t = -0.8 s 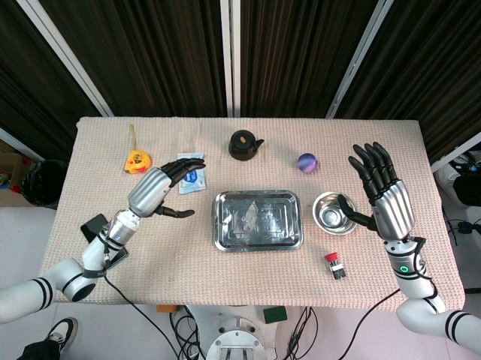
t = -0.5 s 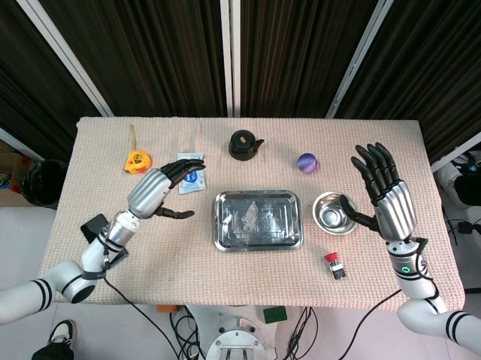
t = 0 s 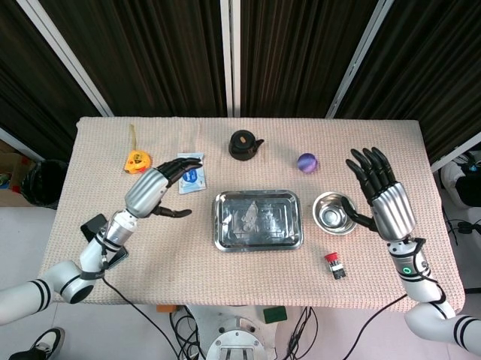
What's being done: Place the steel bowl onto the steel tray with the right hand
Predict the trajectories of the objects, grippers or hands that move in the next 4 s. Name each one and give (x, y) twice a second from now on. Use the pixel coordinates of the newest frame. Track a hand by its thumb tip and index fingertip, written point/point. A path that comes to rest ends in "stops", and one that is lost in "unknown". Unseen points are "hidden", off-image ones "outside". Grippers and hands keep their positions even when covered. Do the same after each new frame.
small steel bowl: (335, 213) (335, 213) (335, 213) (335, 213) (331, 210) (320, 206) (282, 203) (256, 213) (256, 216)
left robot hand: (192, 211)/(202, 165) (166, 208)/(174, 165) (160, 209)/(167, 166) (156, 207)/(162, 164) (155, 207)/(160, 164) (151, 206)/(155, 163) (133, 200)/(131, 156) (126, 199)/(124, 154) (129, 200)/(129, 155)
right robot hand: (343, 197)/(346, 160) (362, 223)/(352, 187) (362, 240)/(351, 205) (340, 232)/(336, 211) (338, 224)/(336, 211) (331, 216)/(329, 209) (295, 213)/(292, 206) (265, 223)/(261, 215) (267, 226)/(255, 212)

